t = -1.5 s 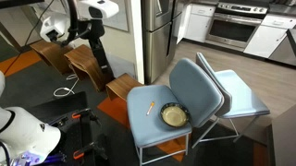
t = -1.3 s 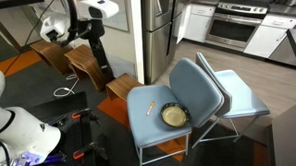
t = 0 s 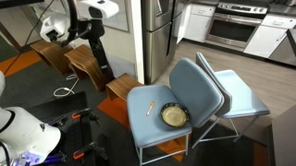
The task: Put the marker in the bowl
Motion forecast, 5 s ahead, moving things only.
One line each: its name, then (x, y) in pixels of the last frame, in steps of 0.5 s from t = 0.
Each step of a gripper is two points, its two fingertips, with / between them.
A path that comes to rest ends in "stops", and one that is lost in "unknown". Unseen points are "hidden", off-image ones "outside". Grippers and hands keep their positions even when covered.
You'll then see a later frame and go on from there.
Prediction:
gripper: (107, 71)/(101, 59) (109, 72)/(103, 60) (122, 76)/(114, 67) (136, 89)/(127, 82) (147, 102)/(138, 96) (148, 101)/(139, 95) (151, 102)/(141, 97) (156, 103)/(146, 100) (156, 105)/(146, 102) (157, 107)/(149, 104) (155, 106)/(152, 105)

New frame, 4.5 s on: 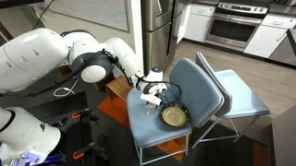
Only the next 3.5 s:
orange-capped marker: (150, 108) (150, 108) (152, 107) (157, 105) (165, 105) (172, 112) (175, 117) (176, 118)
gripper: (157, 107)/(148, 104) (155, 106)/(152, 105) (155, 104)/(152, 103) (158, 100)/(156, 99) (169, 102)/(166, 101) (175, 105)/(172, 104) (176, 107)/(168, 104) (165, 101)/(155, 96)

